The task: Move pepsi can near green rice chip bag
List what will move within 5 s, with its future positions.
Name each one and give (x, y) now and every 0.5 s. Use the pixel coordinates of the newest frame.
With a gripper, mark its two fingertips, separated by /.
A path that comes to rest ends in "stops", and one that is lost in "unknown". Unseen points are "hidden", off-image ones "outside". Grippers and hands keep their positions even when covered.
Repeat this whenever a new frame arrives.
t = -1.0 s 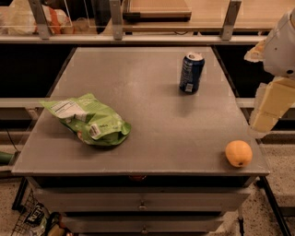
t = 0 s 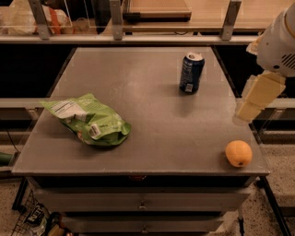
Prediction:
blue Pepsi can: (192, 73) (192, 73) (192, 73) (192, 73) (192, 73) (192, 73) (192, 73) (192, 72) (192, 71) (195, 69) (195, 66)
robot gripper: (239, 121)/(248, 49) (229, 108)/(248, 44) (218, 95)/(243, 45) (204, 88)/(233, 47) (196, 83)/(228, 49) (190, 80)/(223, 51) (183, 77)/(212, 52) (181, 73)/(202, 53) (183, 69)/(195, 58) (187, 66)/(197, 56) (188, 64)/(198, 53)

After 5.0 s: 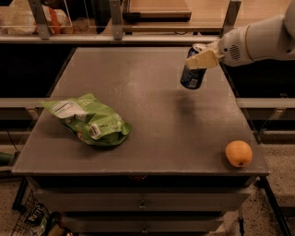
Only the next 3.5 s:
blue Pepsi can: (195, 66) (185, 71) (174, 81) (163, 90) (156, 93) (151, 92) (145, 96) (142, 99)
robot gripper: (188, 64)/(198, 53) (177, 71)/(187, 58) (165, 83)/(174, 66) (155, 94)/(163, 76) (149, 97)/(156, 78) (144, 96)/(151, 78) (138, 98)/(145, 79) (134, 100)/(142, 80)

